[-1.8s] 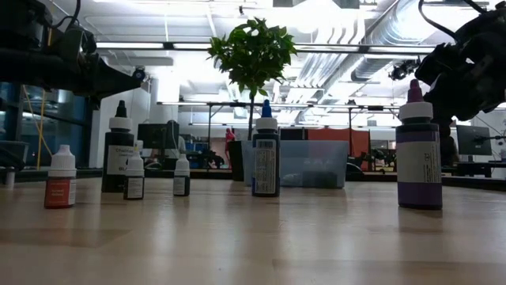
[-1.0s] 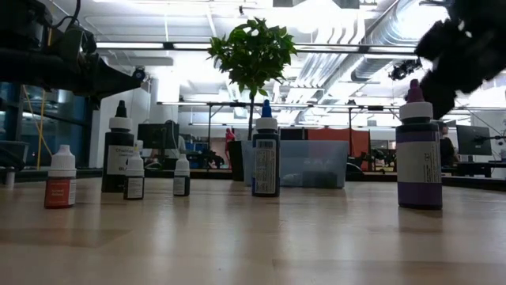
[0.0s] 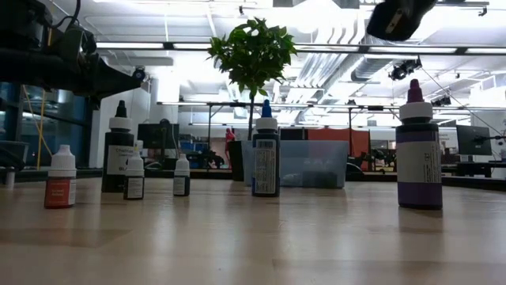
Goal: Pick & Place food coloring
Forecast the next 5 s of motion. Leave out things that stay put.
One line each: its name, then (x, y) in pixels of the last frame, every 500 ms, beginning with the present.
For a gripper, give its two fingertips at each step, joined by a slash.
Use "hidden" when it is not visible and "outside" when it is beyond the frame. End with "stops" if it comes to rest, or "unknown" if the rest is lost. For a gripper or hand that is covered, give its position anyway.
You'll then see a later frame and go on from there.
purple food coloring bottle: (418, 152) (418, 152) (418, 152) (418, 152) (418, 152) (418, 152) (418, 152) (393, 123) (338, 55) (296, 51) (269, 66)
robot's right gripper: (416, 15)/(416, 15) (417, 39)/(401, 55) (429, 69)/(402, 89) (419, 103)/(399, 117) (416, 112)/(397, 124) (419, 113)/(405, 123) (419, 115)/(408, 122) (393, 89)/(387, 97) (342, 25)/(341, 36) (297, 11)/(297, 19) (267, 50)/(270, 55)

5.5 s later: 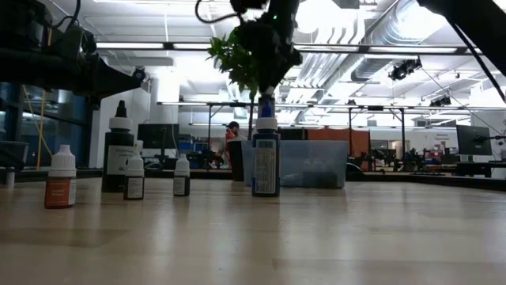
purple food coloring bottle: (265, 110) (264, 133) (264, 144) hidden hidden hidden hidden hidden hidden hidden hidden
robot's right gripper: (264, 90)/(268, 92) (257, 116)/(264, 117) (255, 135)/(262, 137) (254, 139)/(262, 140) (255, 140)/(264, 141) (258, 140)/(270, 141) (263, 110)/(274, 112) (311, 32)/(317, 40) outside/(398, 6) (435, 8)/(440, 42) outside

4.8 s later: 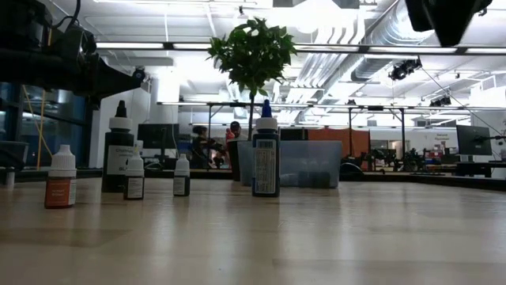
robot's right gripper: (449, 2)/(452, 41) outside outside outside outside outside outside outside outside outside/(503, 65) outside

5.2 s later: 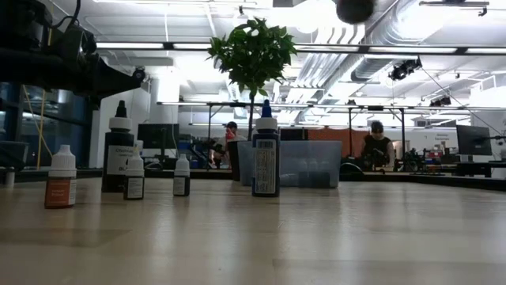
large red food coloring bottle: (357, 2) (301, 18) (271, 65) (256, 111) (256, 133) (255, 146) (252, 155) stops
robot's right gripper: outside outside (266, 48)/(272, 51) (253, 92)/(260, 94) (252, 115)/(260, 116) (252, 130)/(262, 131) (251, 139)/(261, 141) (253, 140)/(264, 140) (249, 139)/(260, 139) (245, 138)/(256, 139) (244, 138)/(255, 139)

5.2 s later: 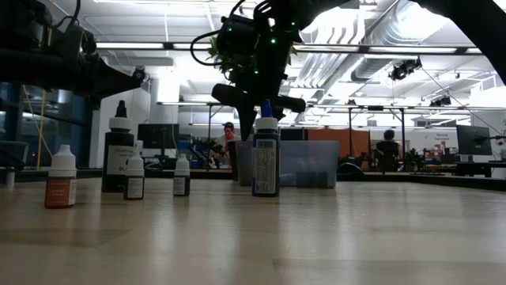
robot's right gripper: (244, 139)/(256, 139) (246, 127)/(265, 128) (256, 71)/(274, 76) (306, 29)/(318, 34) (359, 14)/(360, 14) (371, 38)/(371, 38) (386, 30)/(386, 30) (399, 35)/(399, 35) (406, 36)/(406, 36) (405, 41)/(405, 41) (411, 61)/(411, 61)

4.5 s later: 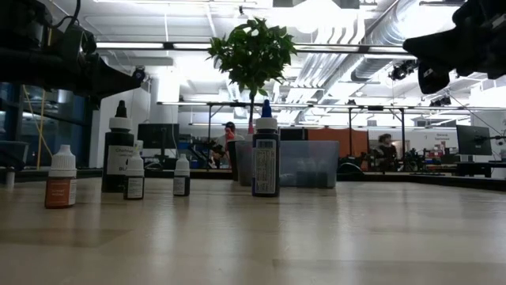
robot's left gripper: (140, 86)/(140, 86) (140, 86)/(140, 86) (140, 86)/(140, 86) (140, 86)/(140, 86) (140, 86)/(140, 86) (140, 86)/(140, 86) (136, 73)/(136, 73) (132, 32)/(132, 32) (143, 24)/(143, 24) (84, 53)/(84, 53) (56, 63)/(56, 63)
robot's right gripper: (405, 41)/(405, 41) (411, 61)/(411, 61) (410, 70)/(410, 70) stops

